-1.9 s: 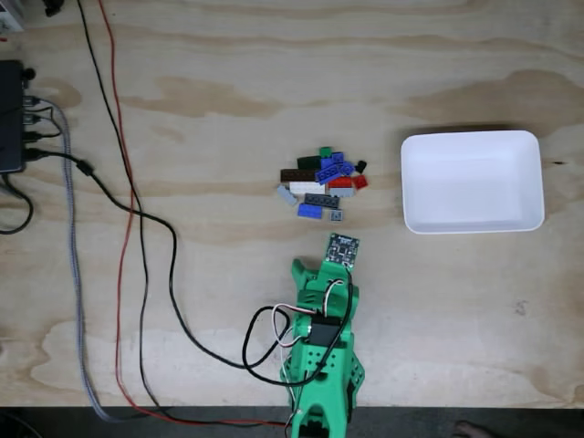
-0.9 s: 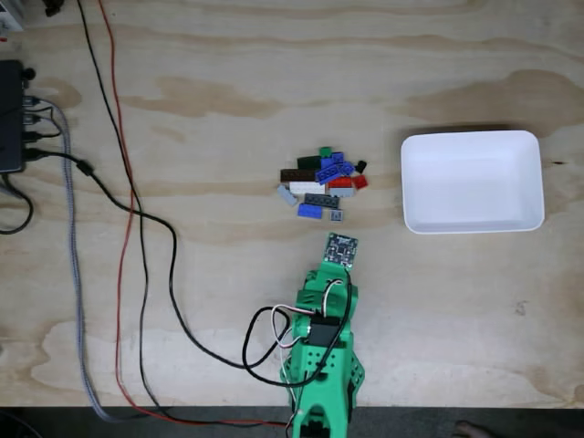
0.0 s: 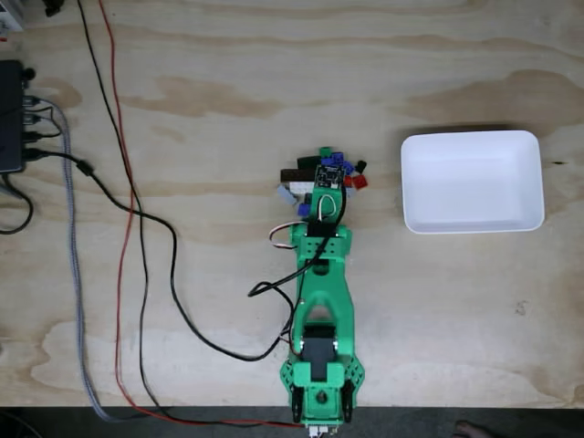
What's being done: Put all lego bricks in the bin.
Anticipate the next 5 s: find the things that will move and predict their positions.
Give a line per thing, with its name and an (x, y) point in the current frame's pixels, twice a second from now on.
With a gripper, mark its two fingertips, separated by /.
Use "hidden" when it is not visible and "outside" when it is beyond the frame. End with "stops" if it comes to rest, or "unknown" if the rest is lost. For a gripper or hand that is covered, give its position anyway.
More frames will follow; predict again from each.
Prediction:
blue rectangular brick: (310, 211) hidden hidden (356, 153) hidden (482, 203) (482, 203) (482, 203) (482, 203) hidden hidden
long brown brick: (298, 175) (298, 175) (298, 175) (298, 175) (298, 175) hidden hidden hidden (297, 163) stops
dark green brick: (308, 162) (308, 162) (308, 162) (308, 162) (308, 162) hidden hidden (305, 151) hidden (305, 151) (305, 151)
long white brick: (307, 188) (307, 187) (307, 186) (307, 186) (307, 186) (307, 186) (307, 186) (309, 179) (311, 175) stops
gripper: (329, 237)/(308, 232) (327, 212)/(304, 207) (321, 207)/(306, 205) (410, 155)/(396, 145) (476, 194)/(455, 164) (315, 183)/(288, 169) (295, 206)/(274, 190) (305, 199)/(283, 194) (291, 198)/(288, 198) (420, 158)/(417, 155) (479, 193)/(458, 160)

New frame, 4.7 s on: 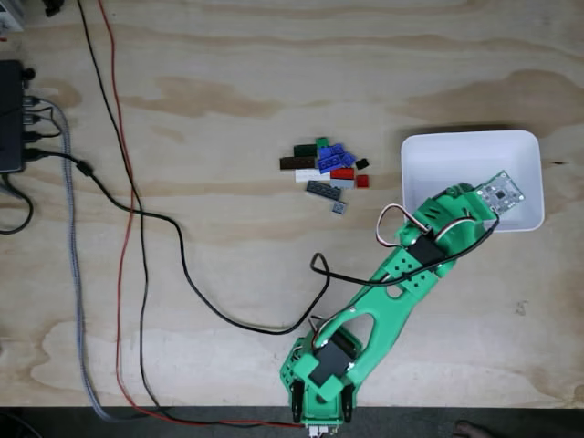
small gray square brick: (339, 207) hidden hidden hidden hidden (447, 192) (450, 213) stops
gripper: (483, 192)/(480, 188) (423, 178)/(395, 151) (349, 233)/(329, 227) (351, 211)/(331, 204) (346, 202)/(341, 200) (467, 187)/(463, 182) (435, 181)/(409, 151) (339, 228)/(306, 218) (334, 204)/(318, 179) (339, 199)/(329, 175) (331, 204)/(325, 191)

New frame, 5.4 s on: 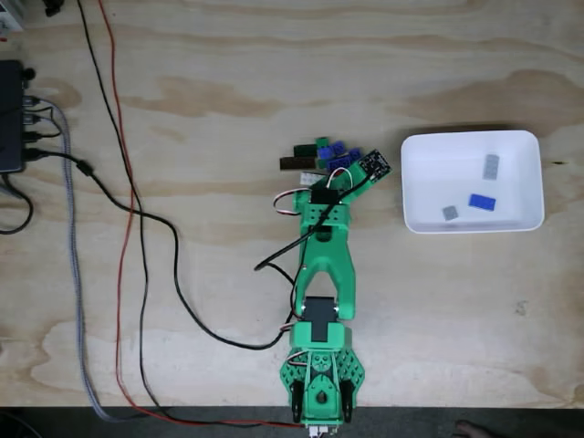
long dark gray brick: hidden hidden hidden (492, 194) (490, 221) (490, 221) (490, 221) (490, 221) hidden (490, 221) (491, 221)
long brown brick: (297, 163) (297, 163) (297, 163) (297, 163) (297, 163) hidden hidden hidden (491, 211) hidden (495, 204)
dark green brick: (305, 151) (305, 151) (305, 151) (305, 151) (305, 151) hidden hidden (291, 118) stops
gripper: (330, 208)/(322, 194) (323, 208)/(319, 201) (349, 178)/(346, 172) (507, 199)/(503, 186) (408, 164)/(392, 137) (296, 178)/(285, 159) (291, 172)/(286, 156) (299, 174)/(298, 169) (458, 167)/(457, 162) (493, 218)/(496, 180) (336, 120)/(306, 106)

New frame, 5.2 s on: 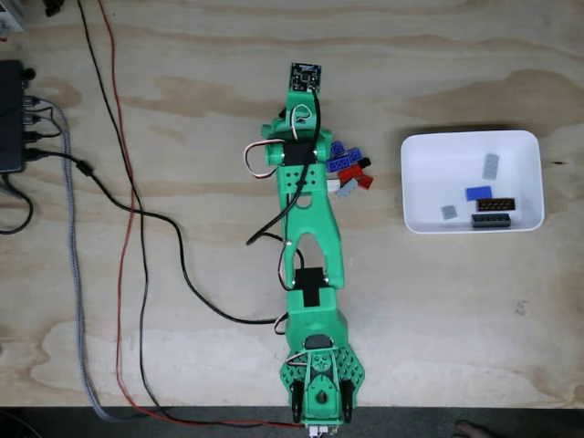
small gray square brick: (449, 213) (449, 213) (449, 213) (449, 213) (449, 213) (450, 214) hidden hidden (452, 224) stops
dark green brick: (291, 118) (291, 118) hidden hidden (395, 73) hidden hidden hidden (457, 173) stops
gripper: (307, 129)/(279, 124) (321, 129)/(292, 134) (308, 109)/(294, 114) (294, 115)/(289, 117) (338, 78)/(332, 78) (438, 208)/(434, 203) (468, 233)/(465, 227) (503, 202)/(490, 181) (362, 201)/(347, 187) (355, 216)/(339, 201) (351, 186)/(338, 176)

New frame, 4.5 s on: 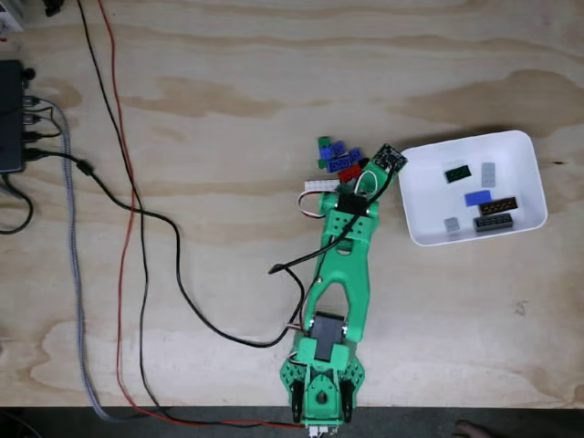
light gray narrow brick: hidden hidden (381, 160) (426, 170) (502, 188) stops
gripper: (355, 216)/(339, 201) (351, 186)/(338, 176) (352, 182)/(349, 179) (494, 203)/(491, 199) (398, 183)/(382, 164) (359, 229)/(341, 218) (386, 198)/(373, 188) (366, 194)/(352, 185) (372, 190)/(359, 182) (376, 188)/(371, 185) (451, 168)/(447, 163)

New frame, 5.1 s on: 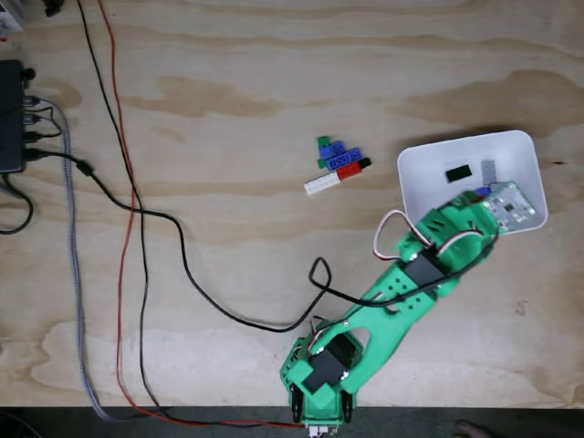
small red square brick: (477, 199) (515, 333) (519, 340) (522, 346) stops
long white brick: (322, 183) (322, 183) hidden hidden hidden hidden hidden hidden (497, 223) stops
small green square brick: (324, 142) (324, 142) (324, 142) (323, 139) (320, 130) (318, 128) hidden hidden hidden hidden hidden
long blue brick: (339, 162) (339, 162) hidden hidden hidden (348, 157) hidden hidden hidden (350, 148) (350, 148)
small blue square brick: (338, 148) (338, 148) (338, 148) (338, 148) hidden (349, 134) hidden hidden hidden (349, 134) (349, 134)
small blue square brick: (355, 155) (355, 155) hidden hidden (364, 150) (367, 148) stops
gripper: (491, 206)/(487, 200) (446, 196)/(427, 167) (350, 222)/(333, 206) (331, 180)/(317, 164) (338, 186)/(335, 182) (518, 205)/(517, 199) (445, 173)/(432, 141) (329, 173)/(312, 163) (345, 138)/(332, 130) (328, 127)/(312, 121) (331, 133)/(328, 132)

